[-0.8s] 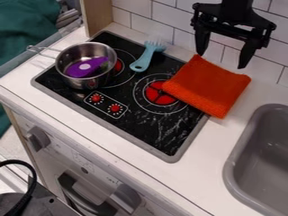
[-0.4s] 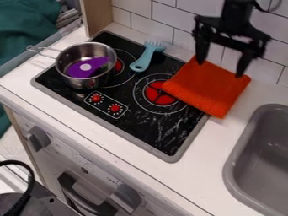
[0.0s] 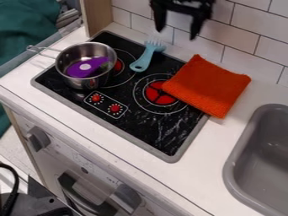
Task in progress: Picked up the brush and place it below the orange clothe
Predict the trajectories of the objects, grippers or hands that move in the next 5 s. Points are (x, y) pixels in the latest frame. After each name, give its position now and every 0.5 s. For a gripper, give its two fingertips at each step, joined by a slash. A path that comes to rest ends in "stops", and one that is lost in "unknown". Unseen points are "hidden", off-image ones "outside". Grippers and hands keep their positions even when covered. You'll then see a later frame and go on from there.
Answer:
light blue brush: (147, 56) (147, 56) (147, 56) (147, 56) (148, 54) (146, 48) (144, 65) (142, 98) (162, 122) (163, 120) (164, 119)
black robot gripper: (159, 32)/(192, 40) (134, 31)/(163, 39) (134, 43)/(163, 50) (139, 55)/(167, 61) (140, 55)/(162, 60) (139, 51)/(156, 56) (134, 68)/(152, 73) (130, 102)/(150, 108) (154, 126)/(166, 133) (148, 105)/(178, 115) (144, 92)/(185, 105)

